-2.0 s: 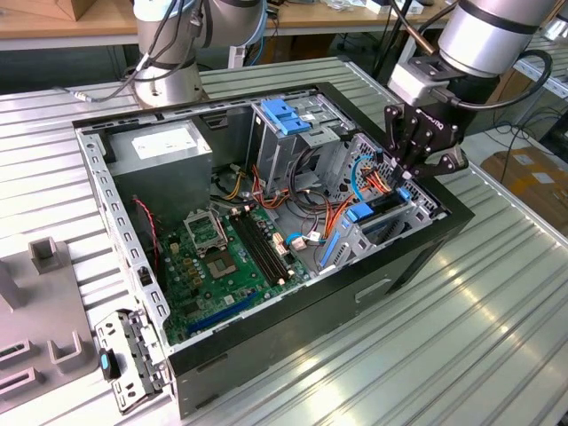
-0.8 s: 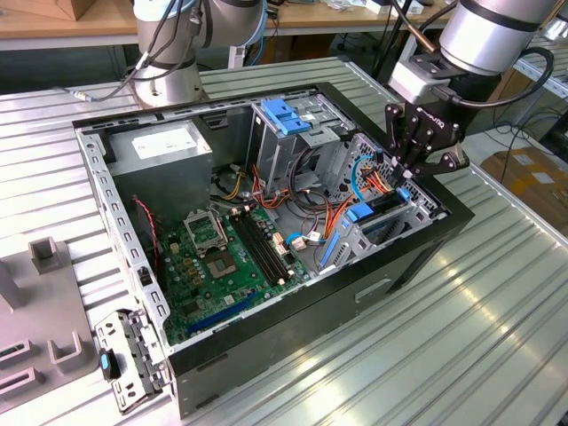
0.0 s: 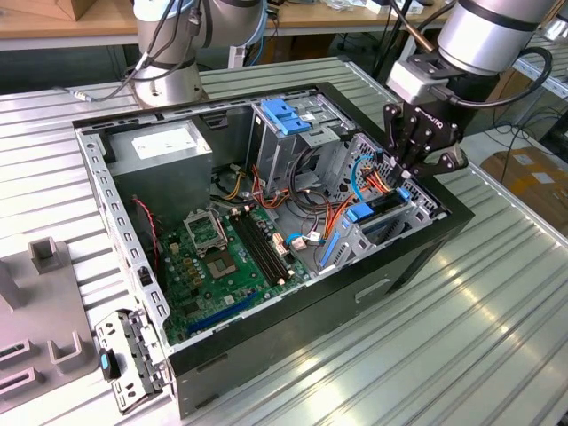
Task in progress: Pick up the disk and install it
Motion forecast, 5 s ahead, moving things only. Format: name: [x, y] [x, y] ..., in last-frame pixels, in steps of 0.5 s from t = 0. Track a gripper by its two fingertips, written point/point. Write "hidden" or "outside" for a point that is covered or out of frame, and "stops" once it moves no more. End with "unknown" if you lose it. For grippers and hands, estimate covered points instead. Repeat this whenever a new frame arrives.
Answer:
gripper: [395, 182]/[395, 182] [389, 184]/[390, 185] [388, 185]/[388, 185] [391, 179]/[391, 179] [394, 170]/[394, 170] [390, 160]/[390, 160] [382, 149]/[382, 150] stops

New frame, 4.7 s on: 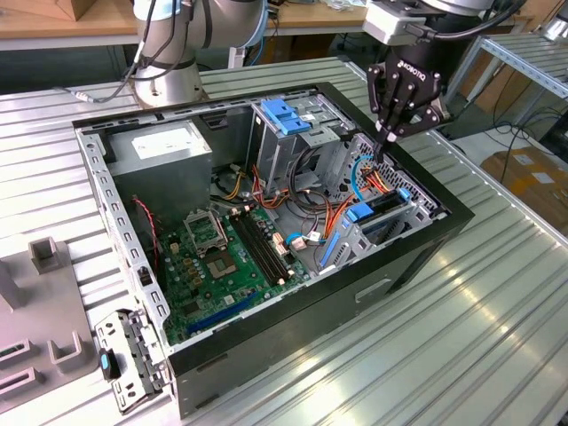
gripper: [382, 149]/[382, 149] [376, 146]/[383, 152] [378, 152]/[384, 158] [380, 157]/[386, 163] [383, 163]/[387, 167] [386, 168]/[389, 170] [384, 173]/[390, 177] [384, 179]/[387, 181] [380, 181]/[383, 183] [374, 178]/[377, 181] [376, 183]/[379, 185]

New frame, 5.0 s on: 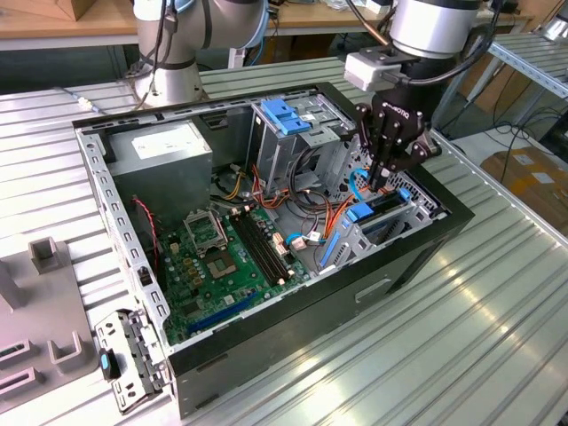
gripper: [376, 183]/[379, 185] [381, 187]/[384, 190] [382, 188]/[385, 191] [382, 189]/[385, 192] [381, 190]/[384, 193] [381, 190]/[384, 193] stops

